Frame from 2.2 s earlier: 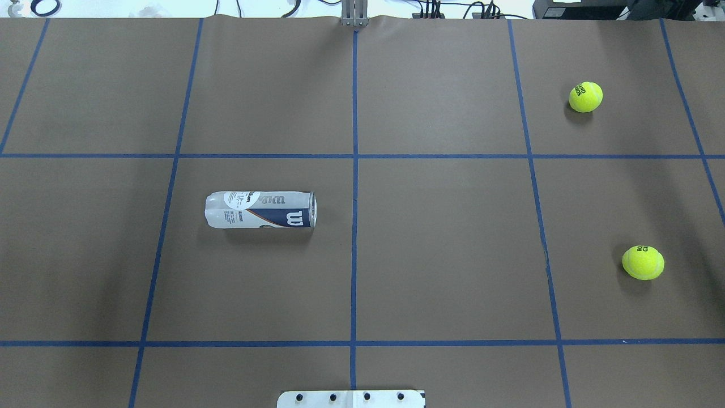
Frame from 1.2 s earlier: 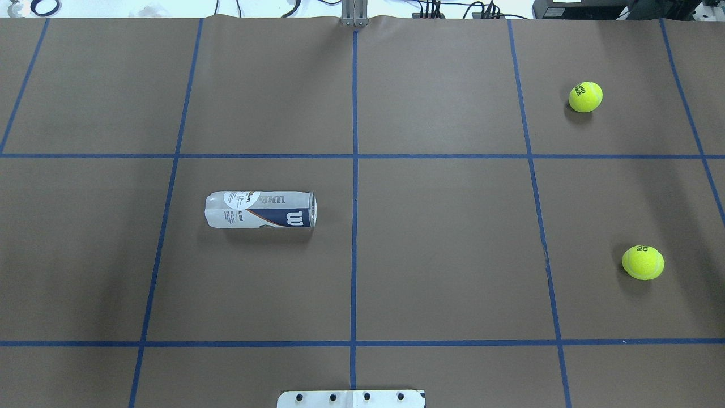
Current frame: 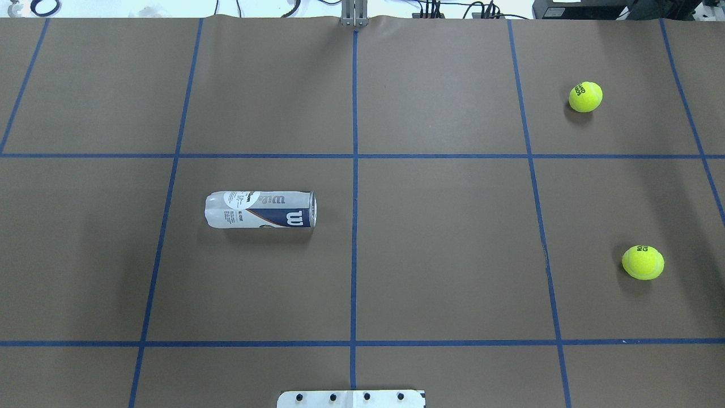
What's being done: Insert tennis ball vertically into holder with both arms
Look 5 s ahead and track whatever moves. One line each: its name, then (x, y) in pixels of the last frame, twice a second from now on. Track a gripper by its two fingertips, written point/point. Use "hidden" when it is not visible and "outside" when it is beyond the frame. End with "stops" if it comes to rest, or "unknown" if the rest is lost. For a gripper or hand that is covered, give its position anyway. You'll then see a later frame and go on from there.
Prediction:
robot's left gripper: outside outside (110, 29)/(131, 61) (212, 80)/(221, 120) (256, 117)/(258, 160) (285, 144)/(286, 188) (301, 177)/(299, 220) (306, 186)/(304, 228) (309, 183)/(308, 225) (309, 187)/(308, 227) (312, 190)/(311, 229)

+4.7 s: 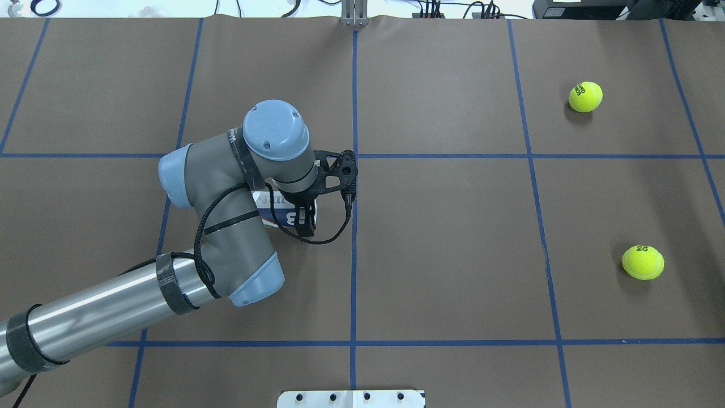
clear Wilson tennis ball can: (261, 210) (261, 209) (261, 208) (261, 206) (269, 201) (303, 180) (351, 166) (394, 151) (411, 141) (379, 154) (359, 168)
robot's left gripper: (311, 188)/(310, 228) (311, 191)/(310, 230) (310, 194)/(309, 232) (309, 192)/(308, 225) (318, 187)/(317, 220) (349, 151)/(352, 189) (387, 127)/(398, 166) (409, 105)/(427, 143) (412, 92)/(434, 129) (374, 112)/(392, 147) (356, 129)/(373, 163)

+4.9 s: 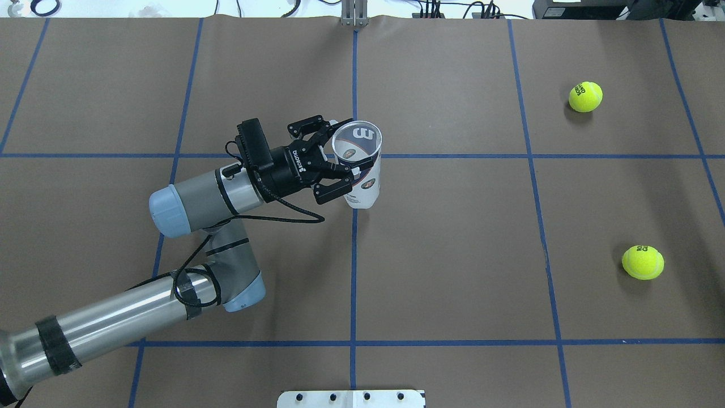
clear Wilson tennis ball can: (359, 165) (360, 177) (361, 184) stops
yellow tennis ball: (642, 263) (642, 263) (642, 263) (642, 263) (642, 263) (642, 263) (642, 263) (642, 263) (642, 263) (645, 264) (625, 246)
robot's left gripper: (357, 126)/(373, 160) (359, 140)/(375, 174) (360, 152)/(376, 186) stops
robot's right gripper: outside outside outside outside outside (719, 154)/outside (670, 196)/(715, 204) (640, 233)/(684, 239) (636, 254)/(679, 256) (630, 262)/(670, 262) (628, 265)/(657, 265)

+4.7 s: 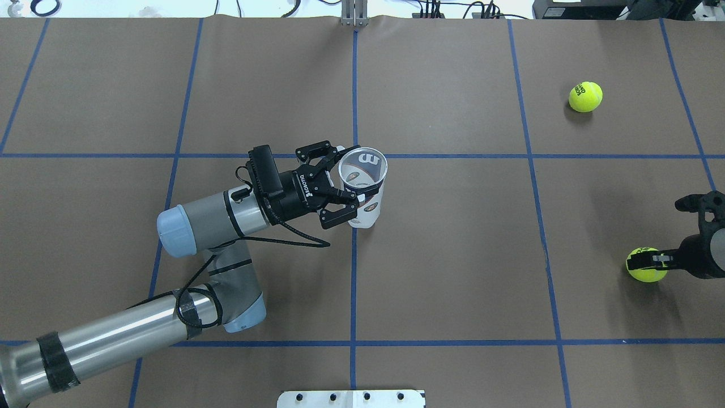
yellow tennis ball: (647, 264) (604, 229) (560, 194) (516, 160) (454, 139) (400, 131) (380, 142) (369, 157) (365, 171) (365, 176) (365, 179)
robot's right gripper: (629, 264)/(661, 265) (621, 260)/(650, 260) (566, 206)/(597, 209) (494, 157)/(530, 162) (431, 132)/(470, 144) (380, 126)/(420, 140) (353, 140)/(392, 154) (348, 151)/(387, 166) (341, 153)/(396, 173) stops

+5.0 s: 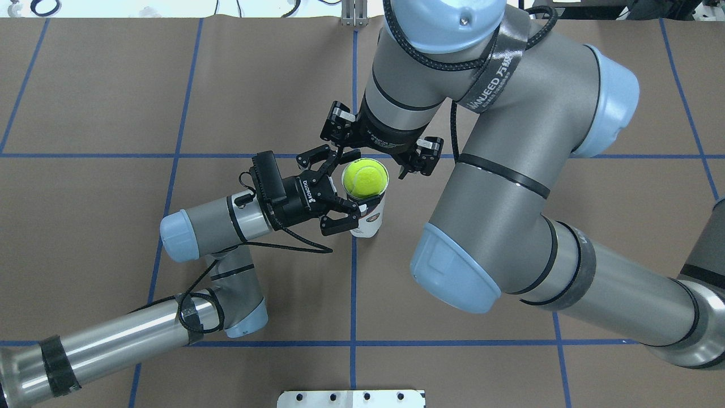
robot's left gripper: (362, 155)/(380, 196) (363, 153)/(382, 196) (364, 149)/(383, 193) (367, 141)/(387, 186) (343, 134)/(363, 177) (301, 136)/(320, 177) (297, 155)/(315, 195) (315, 167)/(330, 207) (323, 173)/(334, 215) (330, 172)/(341, 214) (331, 172)/(342, 215)
robot's right gripper: (343, 153)/(399, 172) (343, 153)/(399, 172) (343, 152)/(399, 172) (346, 146)/(403, 166) (381, 117)/(440, 137) (462, 102)/(522, 113) (543, 104)/(600, 102) (597, 104)/(652, 95) (622, 96)/(676, 84) (633, 74)/(679, 66) (637, 66)/(677, 60)

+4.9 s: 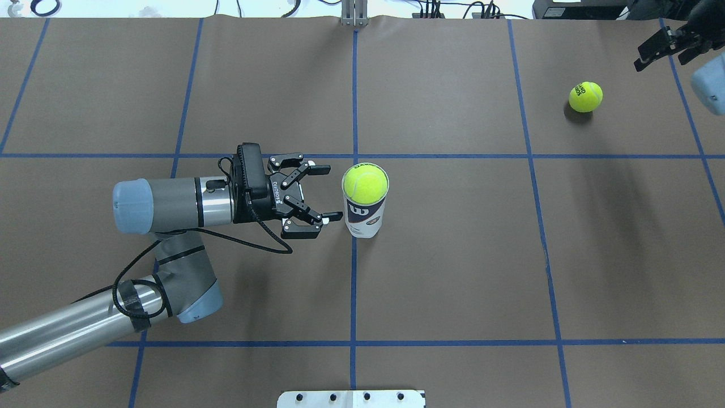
yellow tennis ball: (586, 97) (586, 97) (586, 97) (586, 97) (586, 97) (582, 93) (573, 80) (562, 69) (535, 68) (470, 101) (419, 135)
robot's right gripper: (637, 68)/(678, 62) (633, 62)/(673, 59) (606, 69)/(645, 69) (576, 85)/(613, 84) (568, 96)/(605, 94) (572, 103)/(603, 100) (570, 90)/(597, 89) (546, 70)/(573, 73) (518, 68)/(550, 76) (443, 93)/(479, 108) (391, 136)/(431, 152)

